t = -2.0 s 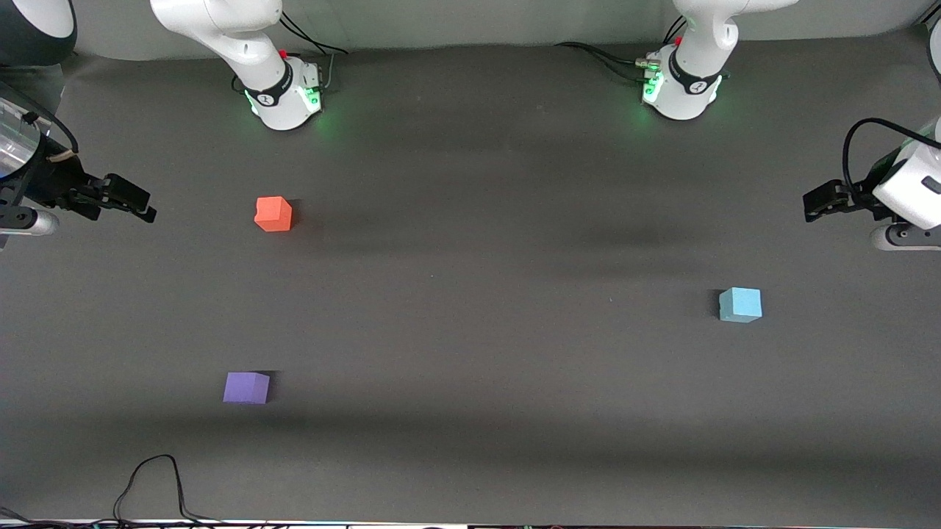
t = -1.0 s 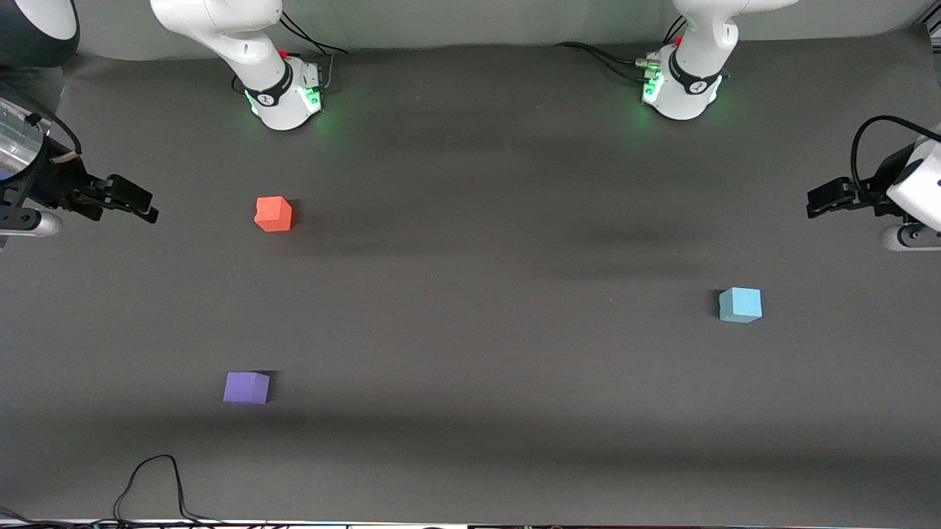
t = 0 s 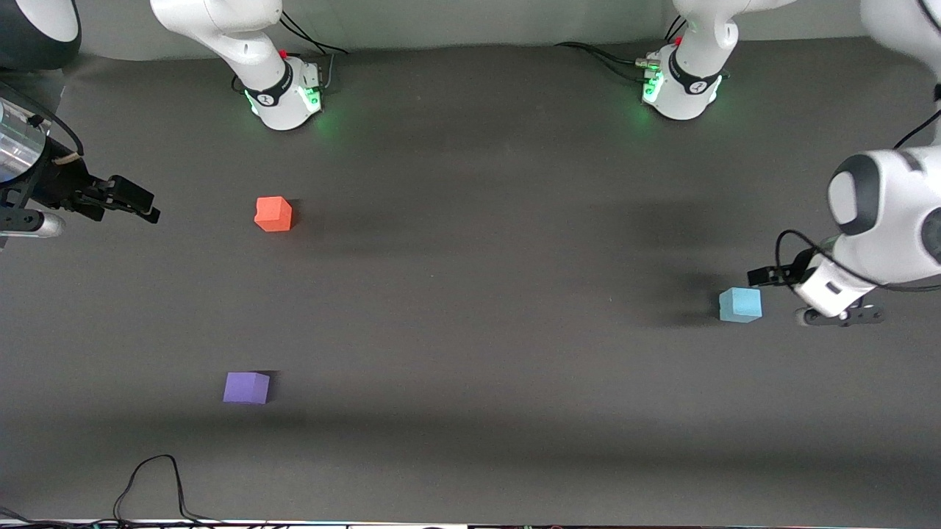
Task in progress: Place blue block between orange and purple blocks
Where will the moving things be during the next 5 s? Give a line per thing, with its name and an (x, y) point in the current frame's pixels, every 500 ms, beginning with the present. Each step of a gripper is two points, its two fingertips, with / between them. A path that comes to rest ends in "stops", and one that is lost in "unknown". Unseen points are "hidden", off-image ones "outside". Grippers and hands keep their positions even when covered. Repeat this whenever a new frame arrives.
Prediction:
light blue block: (740, 304) (740, 304) (739, 304) (761, 278) (802, 232) (783, 213) (595, 222) (512, 254) (487, 282) (474, 287) (470, 285)
robot's left gripper: (751, 284)/(796, 281) (723, 298)/(762, 297) (719, 299)/(755, 299) (737, 290)/(761, 291) (786, 225)/(817, 226) (769, 202)/(802, 203) (575, 211)/(607, 208) (478, 242)/(506, 237) (469, 290)/(492, 287) (460, 283)/(482, 281) (451, 284)/(488, 280)

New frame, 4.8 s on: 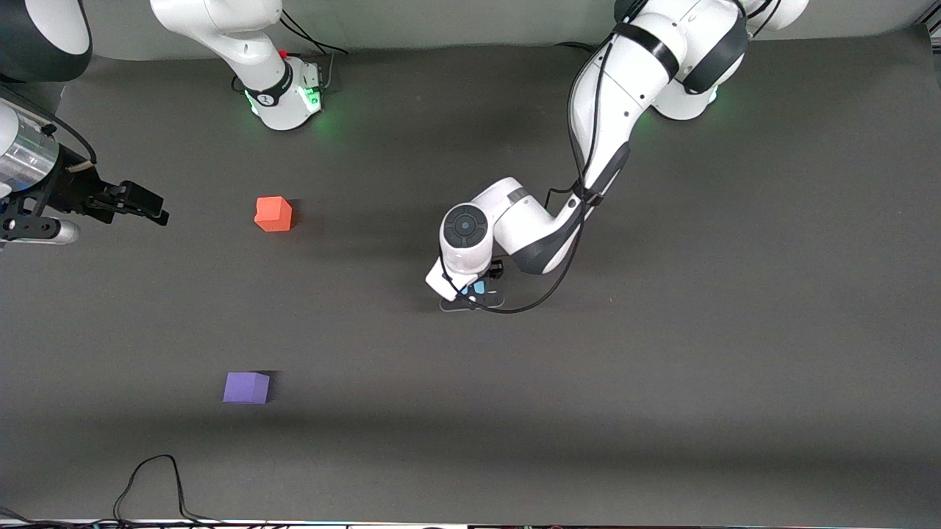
light blue block: (470, 285) (470, 285) (470, 285) (470, 285) (470, 285) (470, 285) (470, 285) (464, 287) (458, 289) (431, 291) (338, 287)
robot's left gripper: (455, 282)/(482, 279) (465, 291)/(506, 286) (571, 300)/(622, 300) (727, 262)/(786, 264) (831, 242)/(894, 243) (813, 236)/(874, 236) (804, 229)/(864, 228) stops
robot's right gripper: (114, 218)/(164, 220) (115, 221)/(165, 223) (196, 232)/(249, 230) (337, 255)/(388, 253) (426, 278)/(471, 277) (459, 284)/(499, 283) (453, 287)/(492, 286) (442, 291)/(481, 290) (443, 294)/(469, 293) (430, 298)/(454, 299) (316, 287)/(342, 288)

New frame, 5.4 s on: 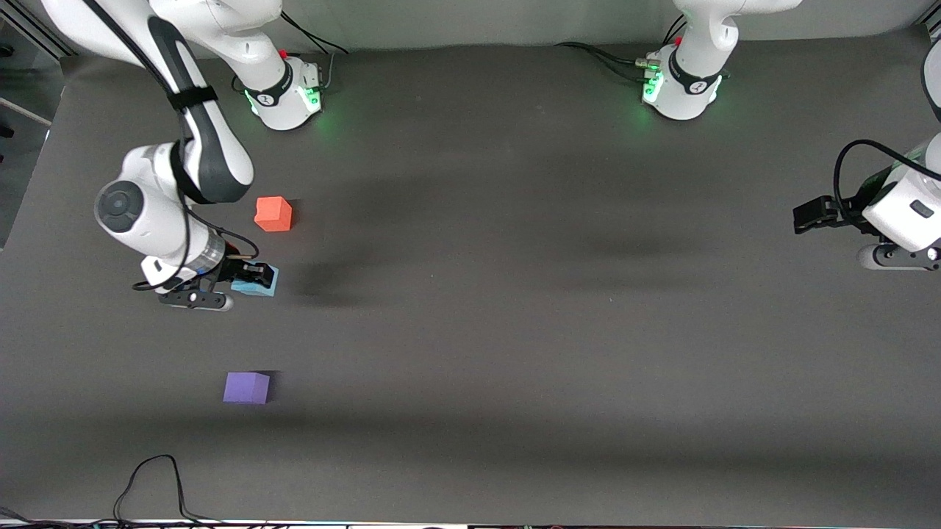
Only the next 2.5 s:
robot's right gripper: (245, 282)/(268, 284) (258, 291)/(279, 292) (245, 293)/(281, 294) (196, 284)/(236, 287) (134, 221)/(181, 221) (112, 200)/(162, 200)

